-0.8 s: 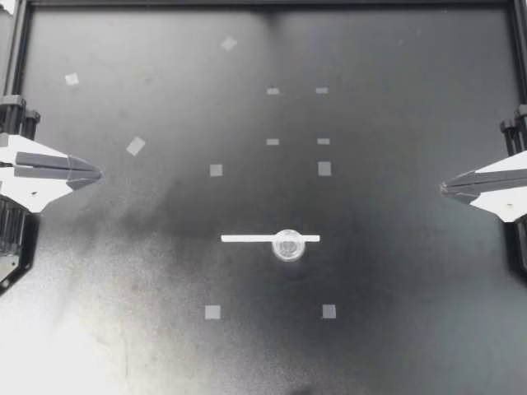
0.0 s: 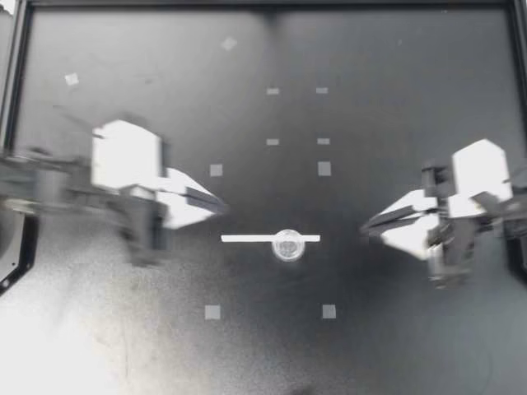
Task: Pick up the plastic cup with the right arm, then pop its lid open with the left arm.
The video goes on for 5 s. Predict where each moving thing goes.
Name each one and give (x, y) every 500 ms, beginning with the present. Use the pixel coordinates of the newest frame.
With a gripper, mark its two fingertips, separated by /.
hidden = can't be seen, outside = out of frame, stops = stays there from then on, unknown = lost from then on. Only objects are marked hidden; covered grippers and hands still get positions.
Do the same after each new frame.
clear plastic cup: (288, 245) (288, 245) (288, 245) (288, 245) (288, 245) (290, 247) (294, 252) (296, 258) (296, 250) (296, 224) (296, 223)
clear plastic lid: (288, 245) (288, 245) (288, 245) (288, 245) (288, 245) (287, 247) (286, 252) (288, 259) (290, 250) (295, 223) (296, 222)
robot's left gripper: (222, 208)/(222, 208) (265, 232)/(265, 232) (275, 234)/(275, 234) (274, 241)/(274, 241) (276, 243)/(276, 243) (274, 245)/(274, 245) (274, 245)/(274, 245) (275, 244)/(275, 244) (256, 207)/(256, 207) (249, 221)/(247, 219) (261, 238)/(258, 228)
robot's right gripper: (365, 241)/(364, 217) (315, 271)/(317, 221) (305, 271)/(309, 221) (296, 271)/(300, 222) (292, 272)/(296, 223) (293, 273)/(296, 224) (301, 282)/(300, 233) (302, 273)/(300, 248) (303, 273)/(299, 247) (302, 239)/(298, 210) (301, 239)/(297, 210)

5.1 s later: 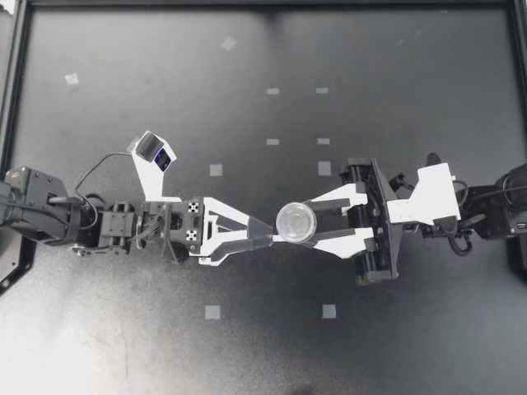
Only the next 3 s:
clear plastic cup: (296, 224) (286, 228) (296, 235) (302, 229) (304, 223) stops
clear plastic lid: (296, 222) (285, 227) (320, 232) (338, 225) (341, 220) stops
robot's left gripper: (261, 237)/(258, 228) (267, 227)/(263, 218) (271, 214)/(264, 207) (258, 191)/(256, 214) (240, 179)/(238, 242) (247, 188)/(245, 250) (247, 188)/(245, 250)
robot's right gripper: (301, 238)/(297, 211) (290, 241)/(287, 218) (298, 250)/(295, 230) (298, 245)/(295, 224) (302, 237)/(298, 216) stops

